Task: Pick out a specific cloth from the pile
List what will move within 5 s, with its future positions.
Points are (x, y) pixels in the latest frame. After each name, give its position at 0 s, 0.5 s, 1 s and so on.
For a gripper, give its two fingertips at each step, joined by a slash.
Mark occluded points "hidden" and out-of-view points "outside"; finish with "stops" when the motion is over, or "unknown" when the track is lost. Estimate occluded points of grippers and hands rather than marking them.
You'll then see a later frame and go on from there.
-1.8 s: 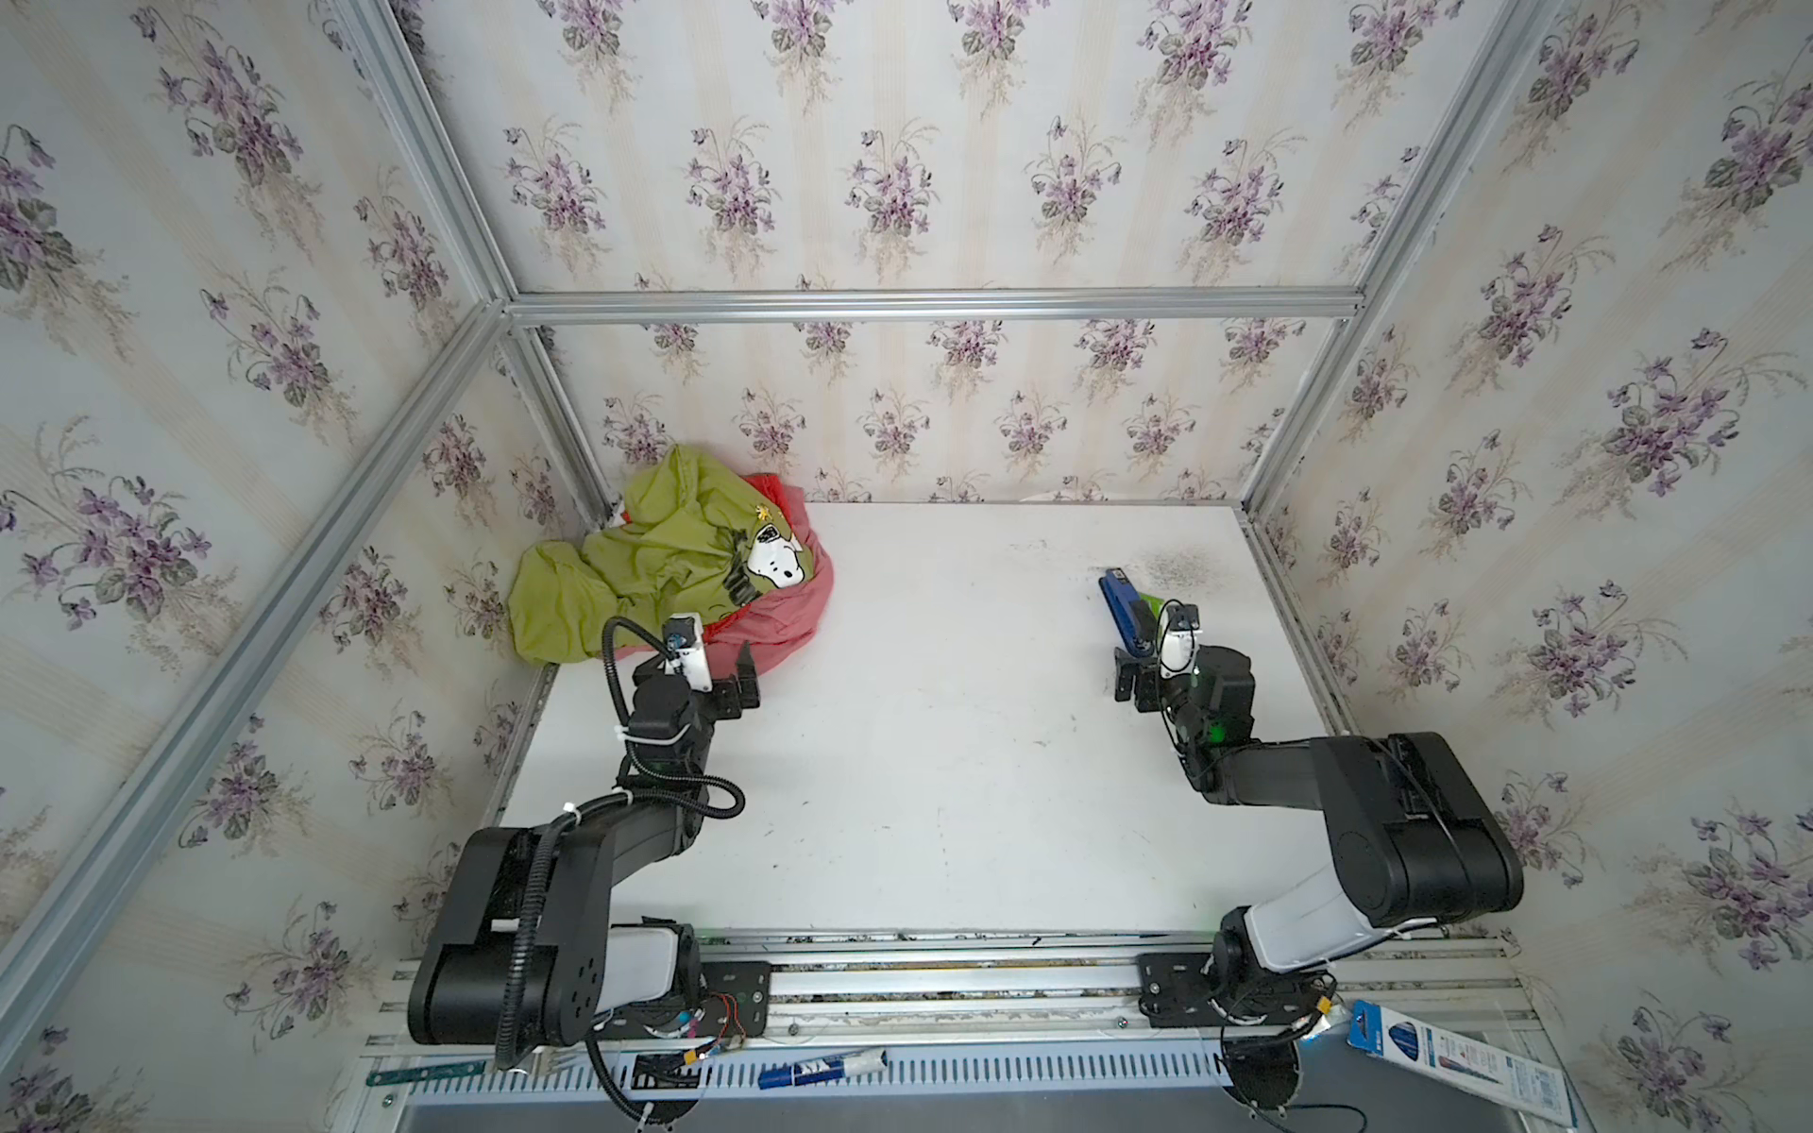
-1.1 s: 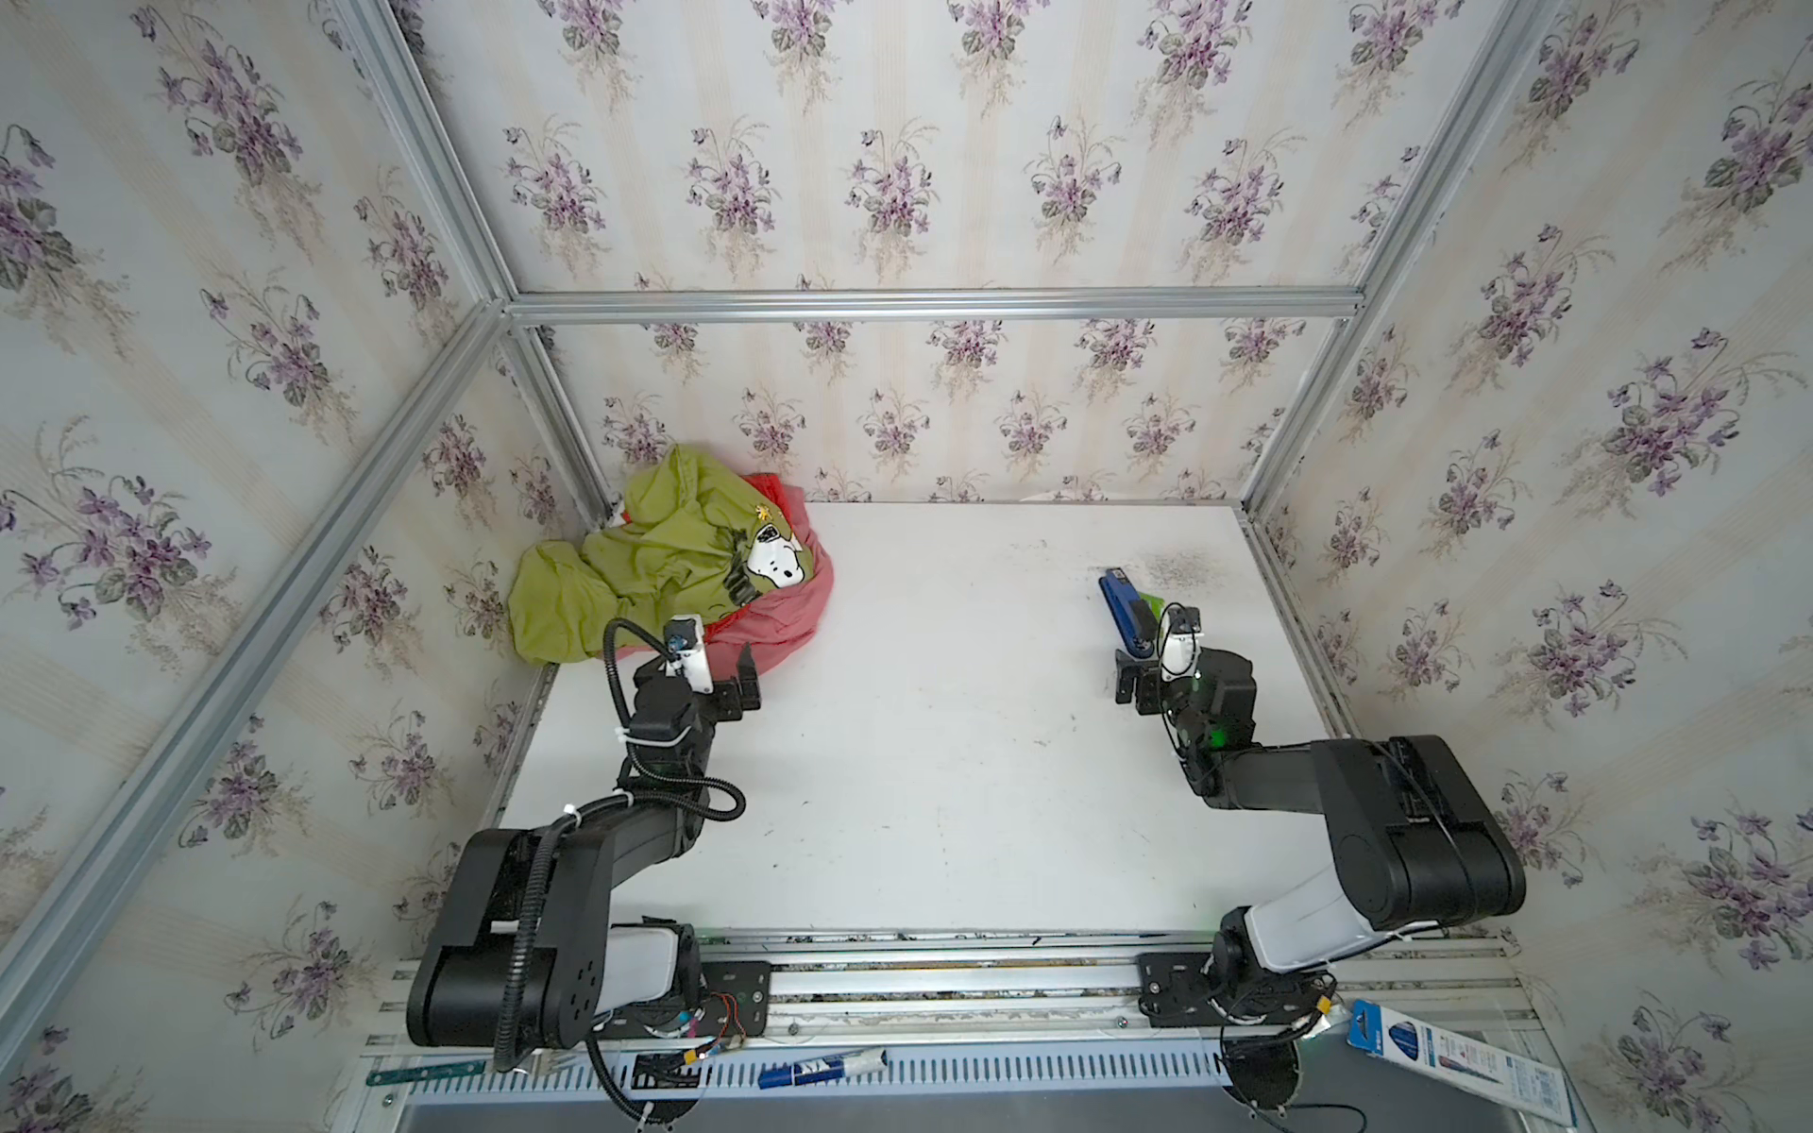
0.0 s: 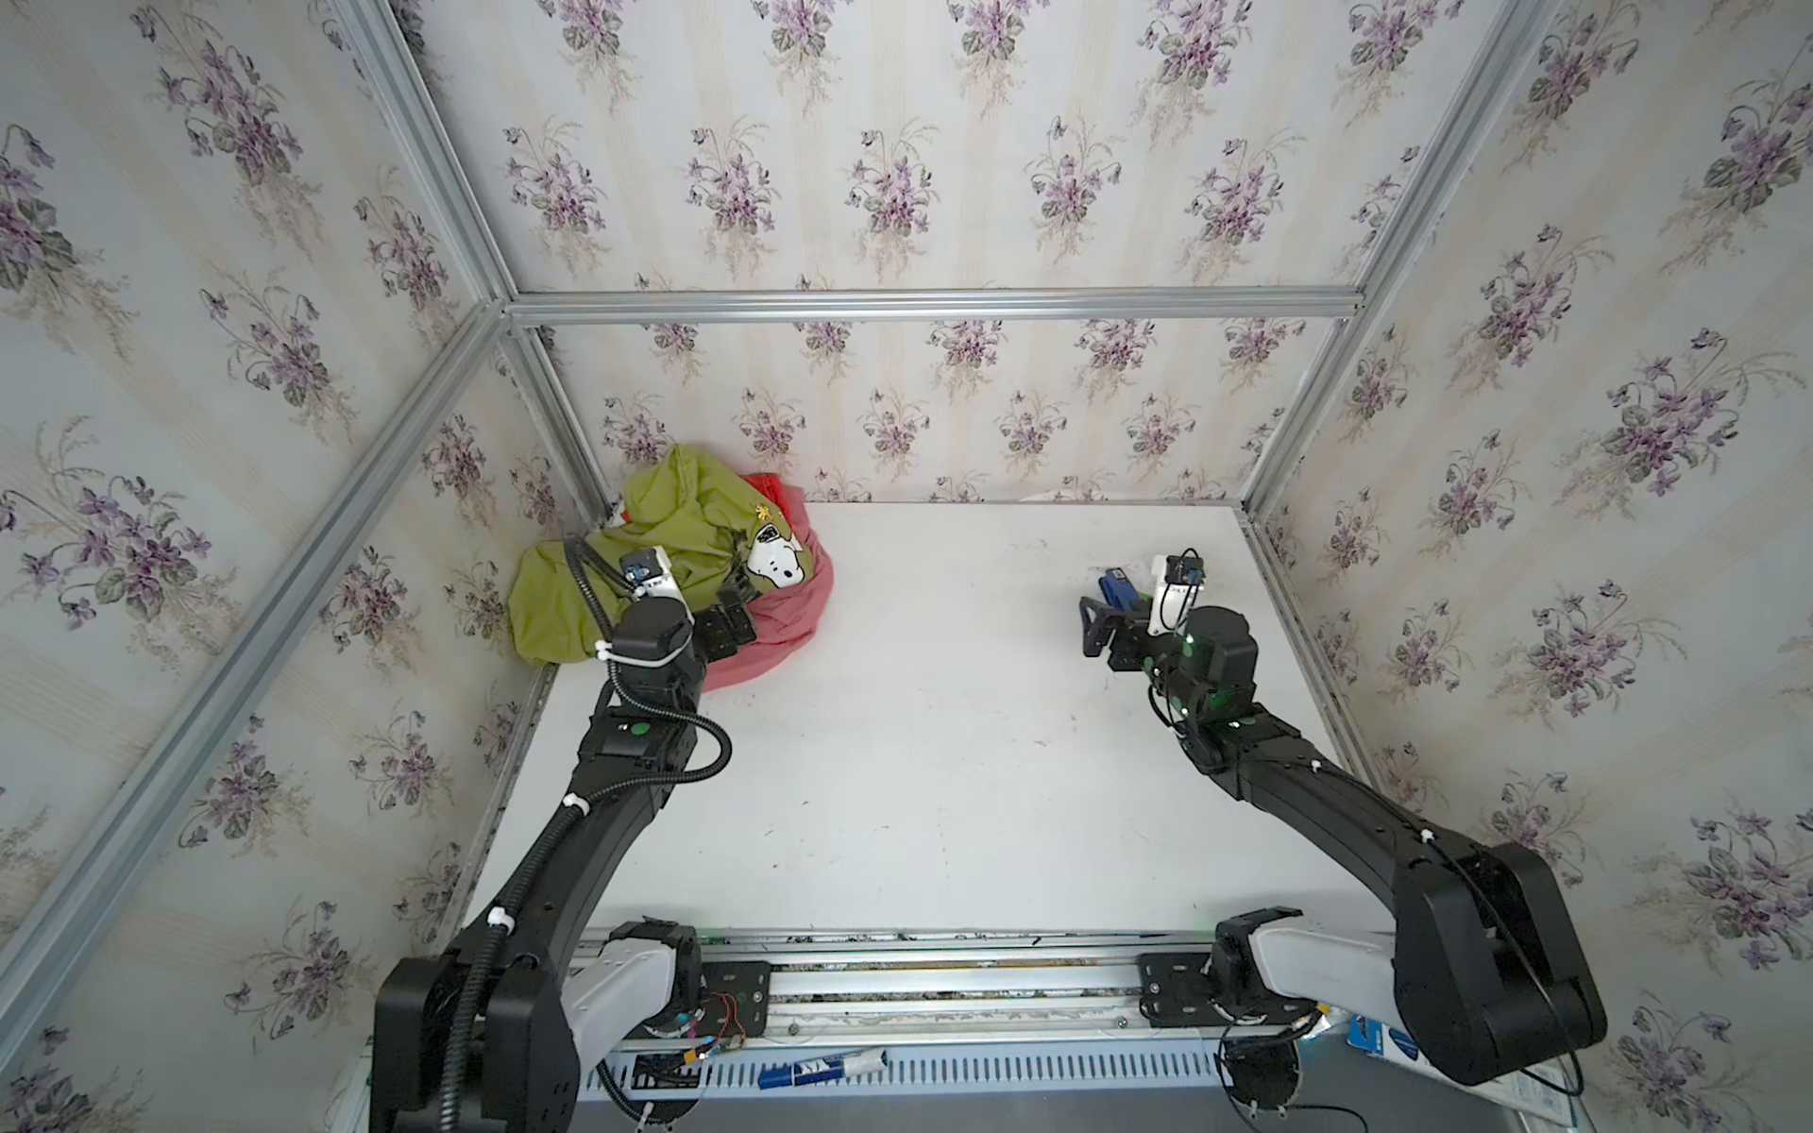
robot's left gripper: (661, 607)/(734, 584) (693, 651)/(756, 618) (719, 655)/(778, 621) (733, 660)/(788, 624) (737, 659)/(791, 623) (743, 664)/(796, 627) (741, 665)/(793, 628) (737, 668)/(790, 630) (736, 669)/(788, 631) (737, 663)/(789, 625) (728, 646)/(779, 607)
robot's right gripper: (1079, 603)/(1141, 604) (919, 638)/(971, 631) (863, 620)/(910, 627) (841, 597)/(868, 611) (821, 605)/(837, 616) (812, 613)/(827, 627) (808, 618)/(821, 632) (808, 617)/(814, 624) (808, 614)/(810, 615) (806, 602)/(807, 603) (800, 575)/(801, 577)

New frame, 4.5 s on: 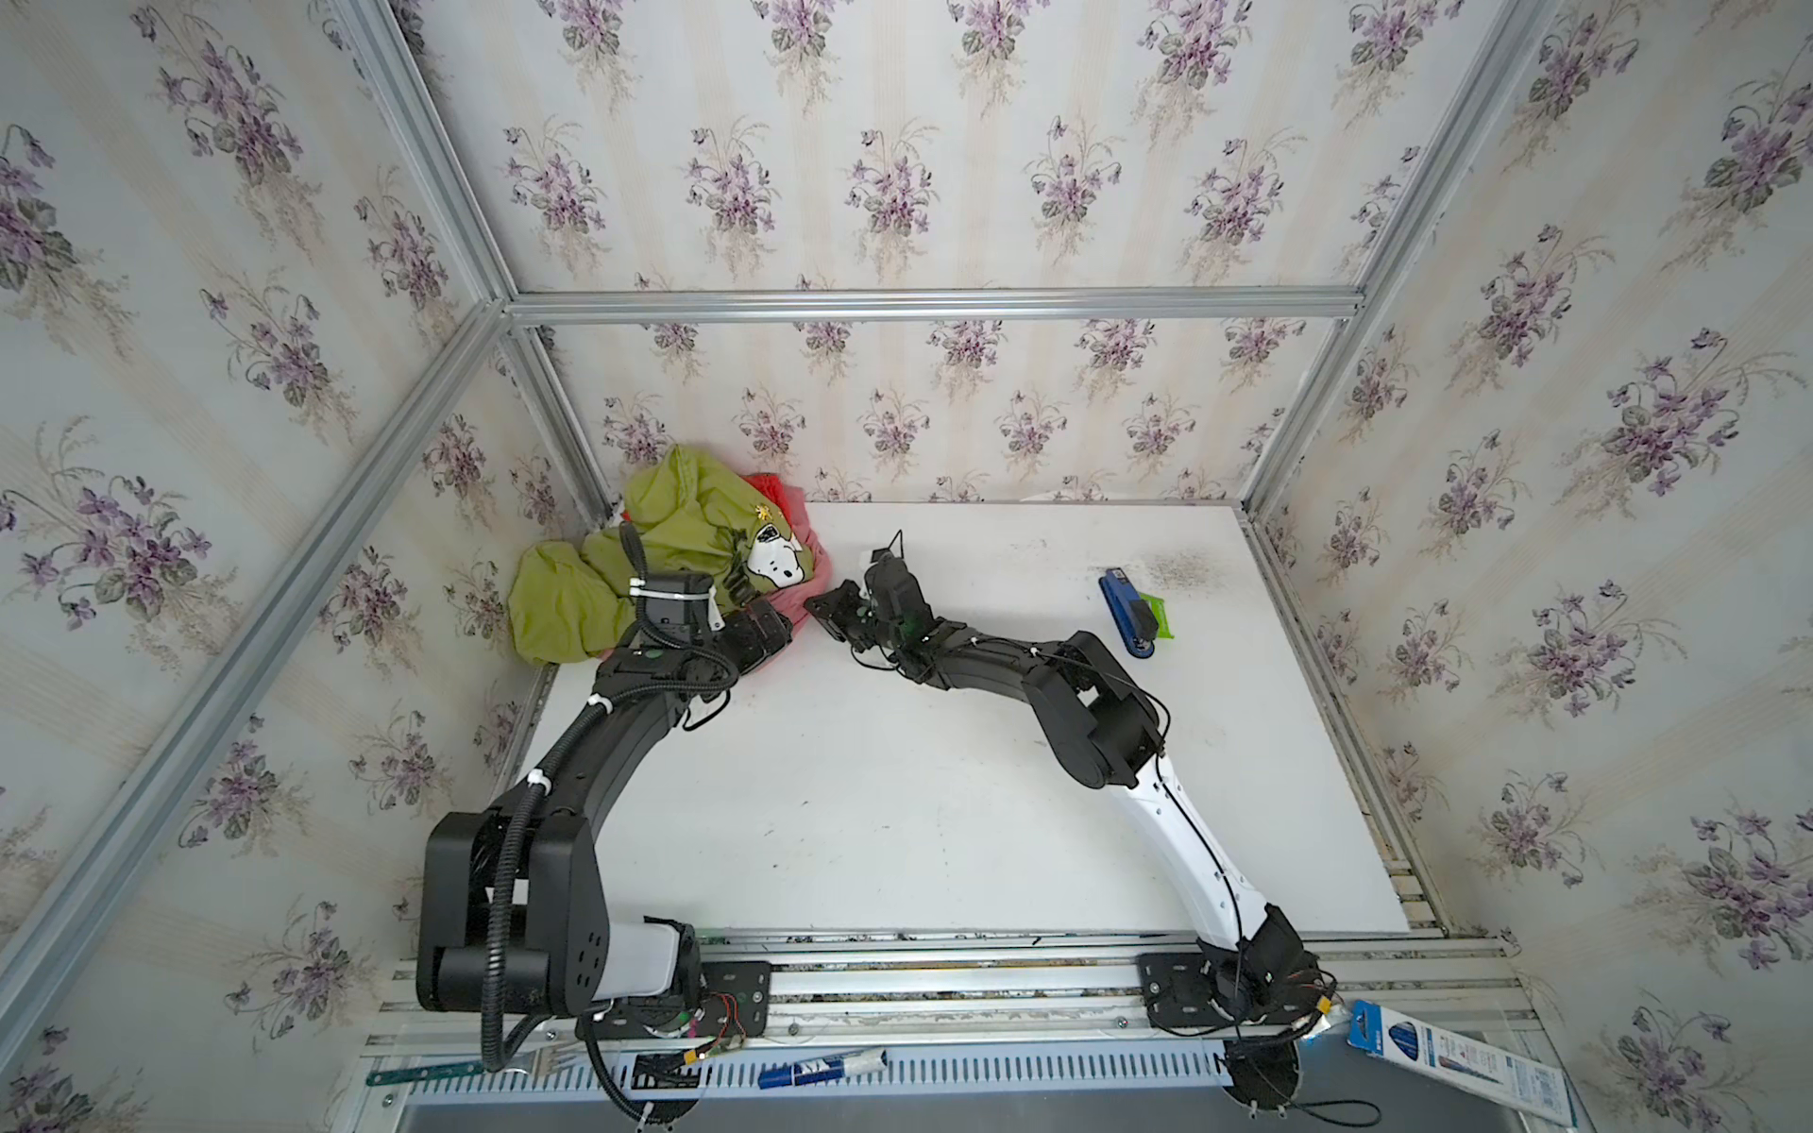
pink cloth: (765, 600) (769, 603) (774, 602) (778, 595) (783, 588) (788, 583) stops
red cloth: (762, 513) (768, 517) (776, 522) (781, 526) hidden hidden hidden (736, 552) (736, 550) (725, 550) (721, 547)
robot's left gripper: (737, 663)/(789, 625) (728, 646)/(779, 607) (718, 643)/(769, 602) (717, 635)/(767, 594) (711, 629)/(762, 588) (706, 626)/(758, 586) (703, 620)/(755, 580) stops
robot's right gripper: (806, 602)/(807, 603) (800, 575)/(801, 577) (797, 559)/(798, 560) (786, 534)/(787, 535) (776, 512)/(778, 512) (770, 492)/(772, 493) (765, 477)/(767, 478) (763, 477)/(764, 478) (762, 465)/(764, 466) (760, 445)/(762, 446) (761, 442)/(762, 443)

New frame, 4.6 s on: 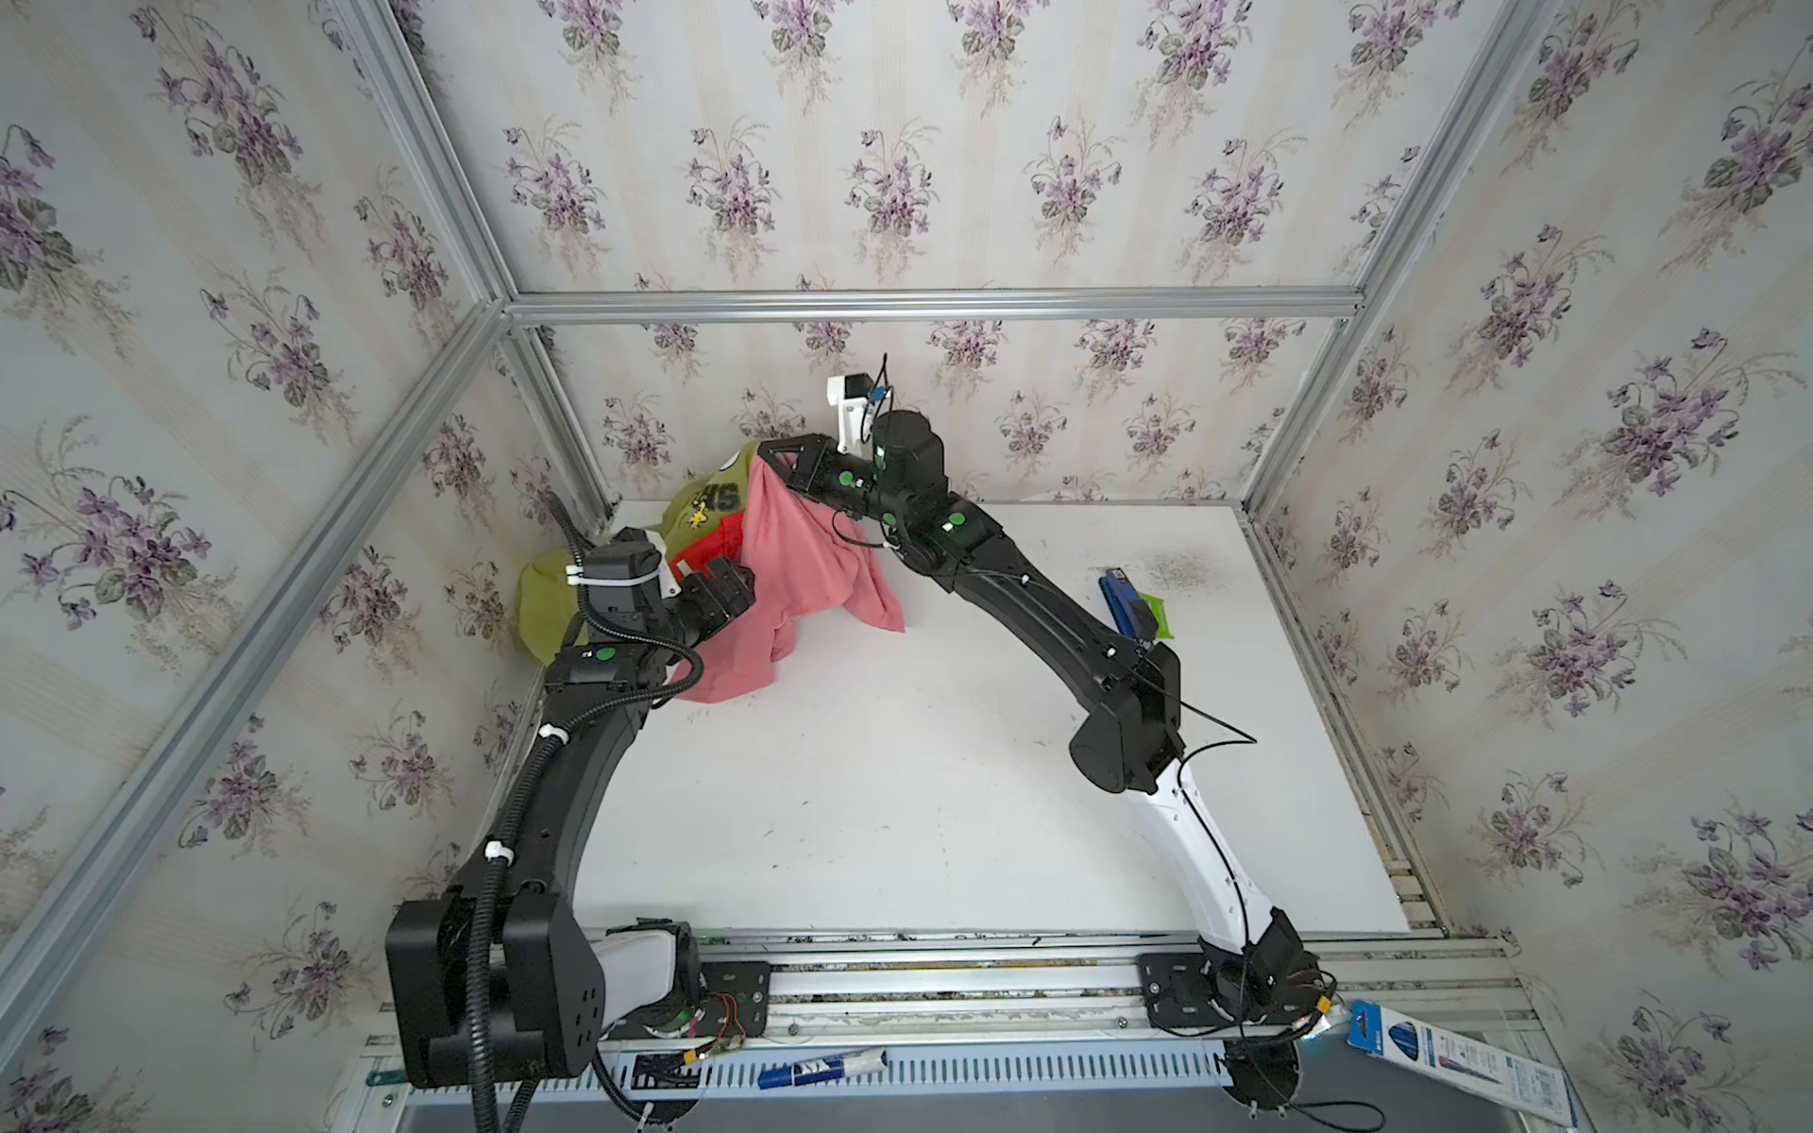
pink cloth: (788, 572) (789, 572) (790, 572) (790, 573) (790, 575) (818, 611) (833, 589) (827, 569) (867, 573) (921, 582) (976, 604)
green printed shirt: (646, 550) (645, 550) (643, 550) (642, 551) (640, 552) (665, 559) (678, 588) (682, 599) stops
red cloth: (722, 550) (721, 547) (720, 544) (720, 544) (720, 544) (767, 580) (861, 641) (874, 654) (866, 654) stops
robot's left gripper: (698, 614)/(750, 574) (697, 614)/(749, 574) (696, 613)/(748, 572) (696, 612)/(747, 572) (695, 610)/(747, 569) (693, 611)/(746, 576) (695, 600)/(748, 570) (691, 592)/(746, 567) (739, 571)/(792, 577) (818, 551)/(874, 586) (906, 547)/(945, 581)
robot's right gripper: (761, 446)/(762, 446) (761, 440)/(762, 441) (762, 432)/(763, 433) (762, 431)/(763, 432) (761, 432)/(763, 432) (811, 528)/(813, 528) (790, 418)/(792, 418) (798, 419)/(799, 418) (848, 374)/(849, 373) (913, 388)/(914, 388) (989, 455)/(990, 453)

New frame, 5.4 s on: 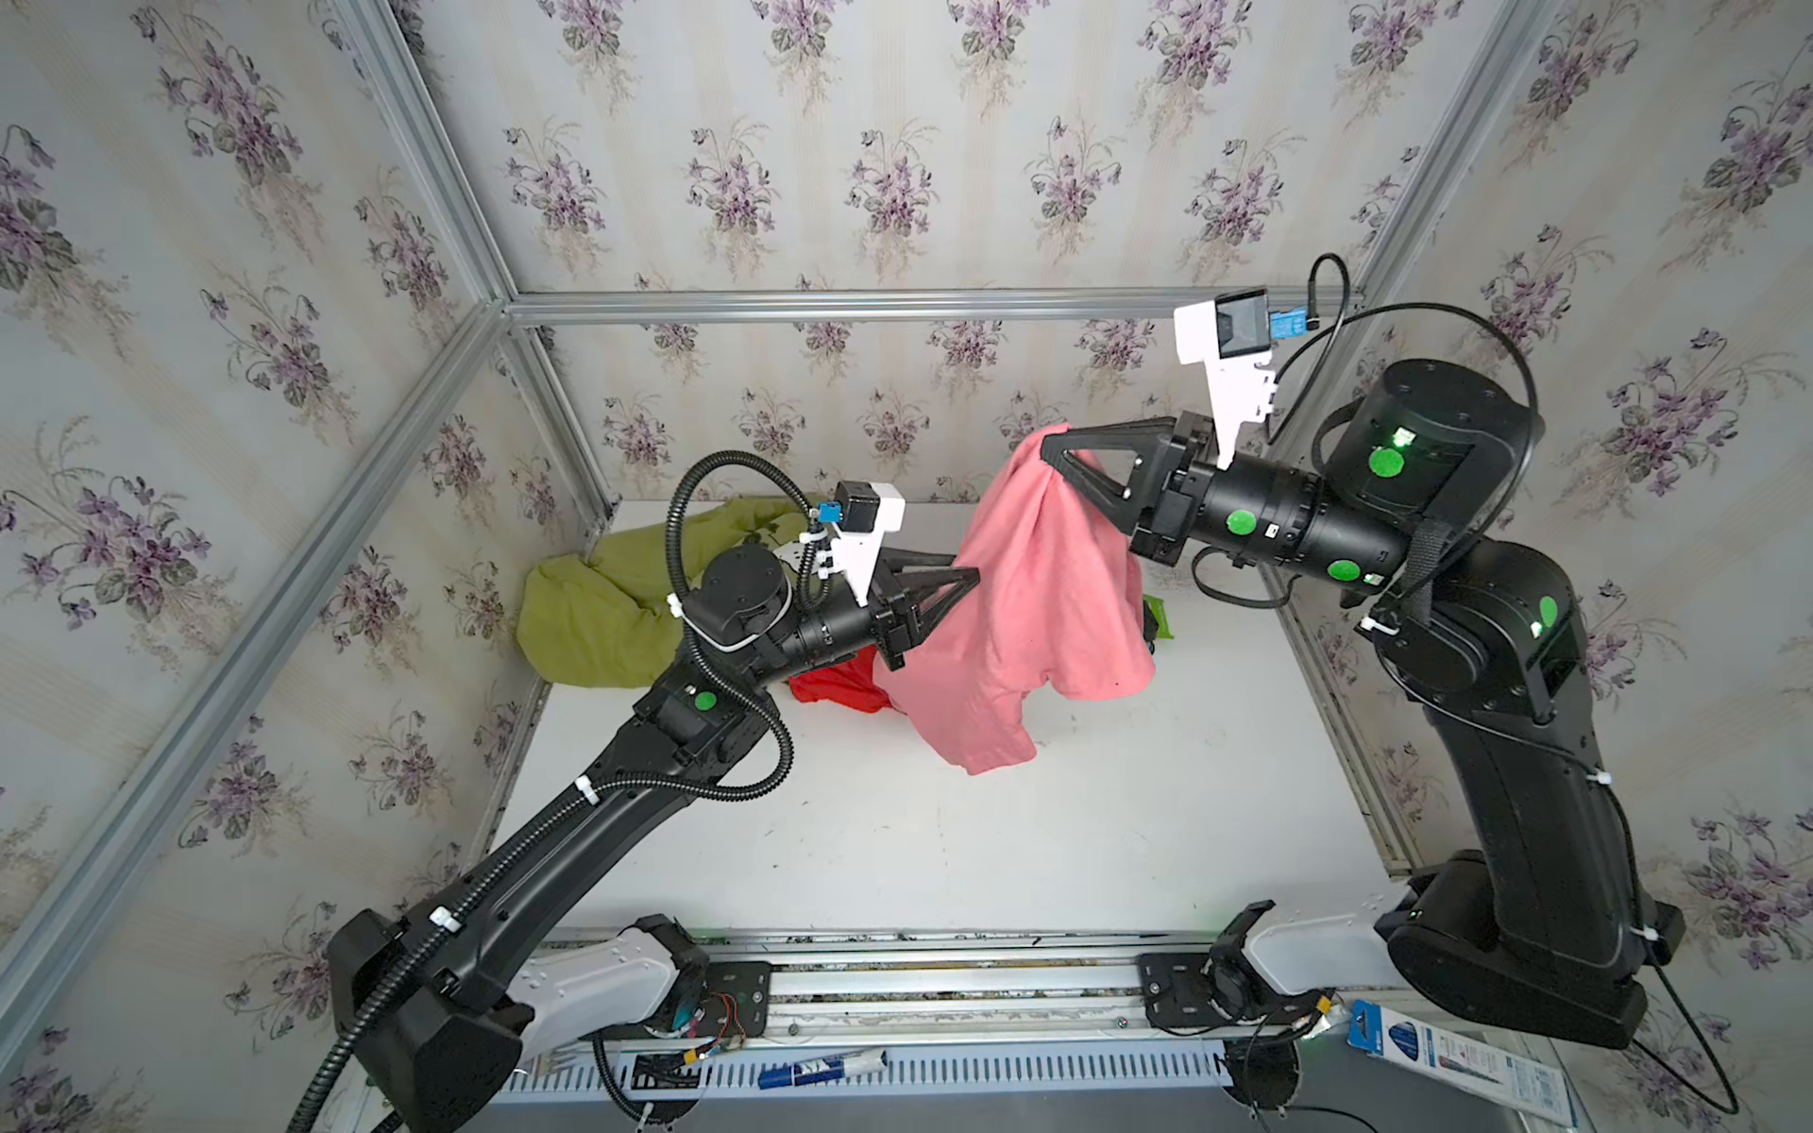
pink cloth: (1028, 606) (1037, 609) (1061, 676) (1084, 755) (1067, 773) (1045, 788) (1023, 806) (1014, 813) (1017, 813) (1014, 817) (1008, 827)
robot's left gripper: (966, 561)/(976, 572) (982, 573)/(984, 576) (1019, 648)/(1021, 651) (1061, 712)/(1063, 715) (1050, 733)/(1052, 735) (1034, 737)/(1036, 739) (1016, 735)/(1018, 737) (974, 728)/(1005, 748) (931, 803)/(958, 821) (932, 832)/(948, 839) (944, 817)/(954, 820)
robot's right gripper: (1044, 444)/(1046, 443) (1098, 441)/(1100, 439) (1172, 547)/(1174, 546) (1215, 629)/(1219, 628) (1190, 651)/(1194, 650) (1165, 671)/(1168, 670) (1134, 704)/(1137, 703) (1114, 719)/(1117, 718) (1104, 714)/(1107, 713) (1094, 730)/(1096, 729) (1046, 805)/(1048, 803)

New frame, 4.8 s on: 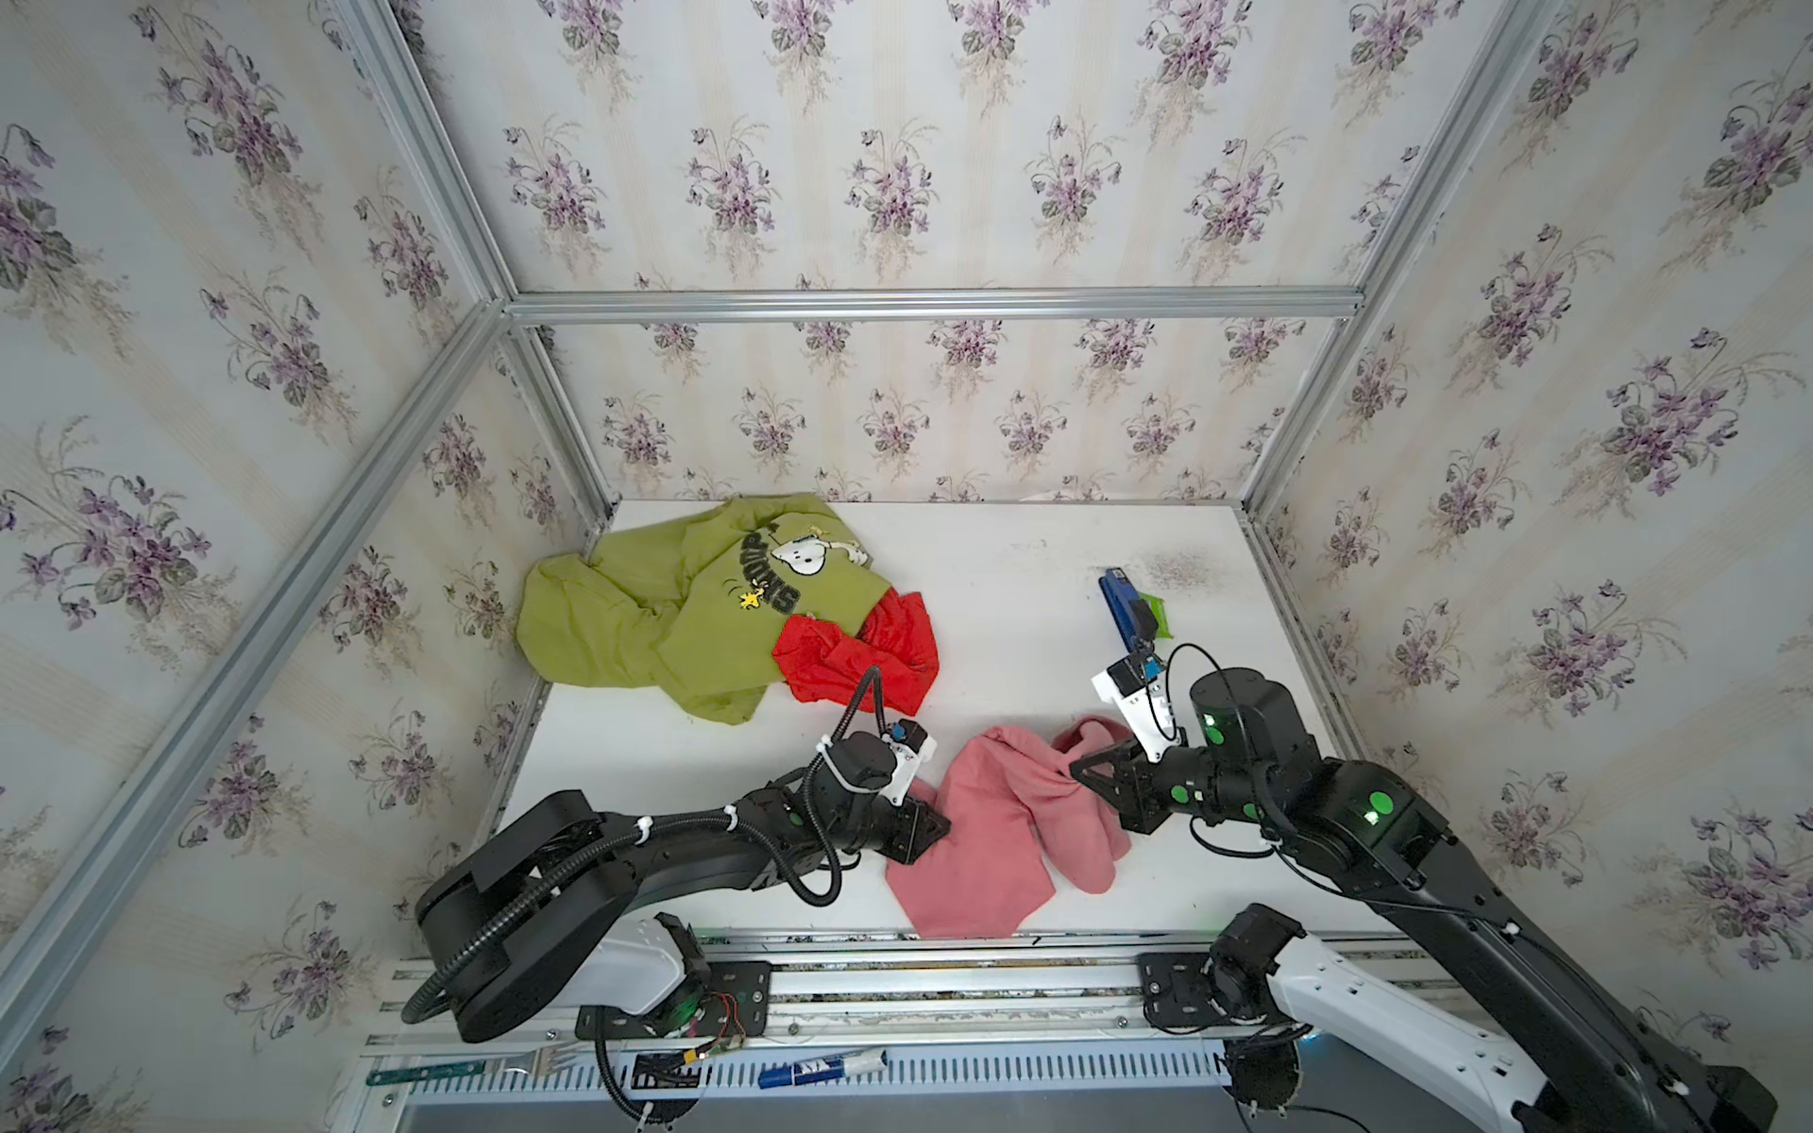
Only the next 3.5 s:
robot's left gripper: (937, 824)/(948, 829) (949, 811)/(959, 815) (902, 776)/(927, 783) (879, 769)/(913, 777) (860, 756)/(909, 766) (831, 736)/(892, 752) (709, 714)/(785, 721) (688, 662)/(757, 671)
robot's right gripper: (1071, 772)/(1073, 771) (998, 842)/(999, 840) (967, 861)/(968, 860) (948, 875)/(952, 869) (940, 864)/(955, 837) (981, 779)/(1005, 748) (1154, 710)/(1202, 709) (1145, 651)/(1217, 656)

